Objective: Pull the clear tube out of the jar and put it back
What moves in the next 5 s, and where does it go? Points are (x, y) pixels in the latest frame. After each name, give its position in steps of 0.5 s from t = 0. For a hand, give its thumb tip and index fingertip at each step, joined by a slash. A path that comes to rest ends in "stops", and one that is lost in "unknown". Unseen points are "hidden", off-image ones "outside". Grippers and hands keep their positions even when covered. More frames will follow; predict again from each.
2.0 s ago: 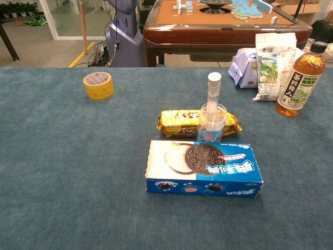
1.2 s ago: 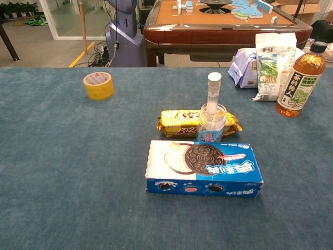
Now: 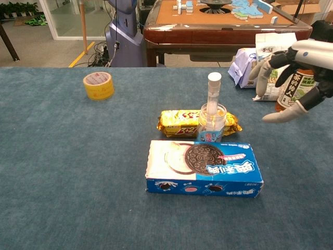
clear test tube with white cap: (212, 109) (212, 109) (209, 108) (206, 108) (209, 108) (209, 108) (209, 108) (209, 108) (210, 107) (213, 97) (225, 71)
five-fingered robot hand: (264, 119)/(260, 95) (234, 128)/(231, 104) (220, 131)/(218, 107) (217, 128)/(215, 105) (222, 122)/(219, 98) (236, 101)/(235, 76) (212, 110)/(213, 85) (206, 106)/(208, 90) (206, 103)/(208, 92) (210, 94)/(212, 84) (225, 64)/(227, 54)

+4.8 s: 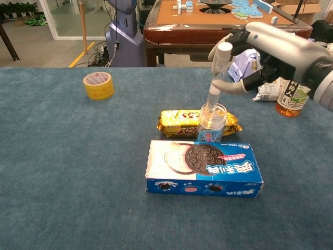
clear test tube with white cap: (215, 86) (239, 47) (276, 53) (283, 55) (288, 66) (274, 54) (281, 63) (283, 65) (280, 64) (258, 29) (242, 41)
five-fingered robot hand: (213, 83)/(215, 73) (242, 35)/(243, 25) (277, 45)/(277, 36) (284, 49)/(284, 40) (288, 60)/(288, 51) (283, 37)/(281, 32) (283, 54)/(282, 47) (284, 58)/(284, 50) (281, 58)/(281, 49) (267, 15)/(266, 7) (247, 28)/(247, 20)

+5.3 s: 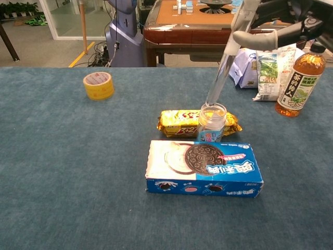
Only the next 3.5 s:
clear test tube with white cap: (233, 47) (226, 69) (215, 95) (213, 102) (217, 106) stops
five-fingered robot hand: (234, 36)/(235, 28) (226, 60)/(228, 53) (213, 91)/(216, 84) (209, 100)/(212, 93) (209, 114)/(210, 95) (222, 99)/(219, 72) outside outside

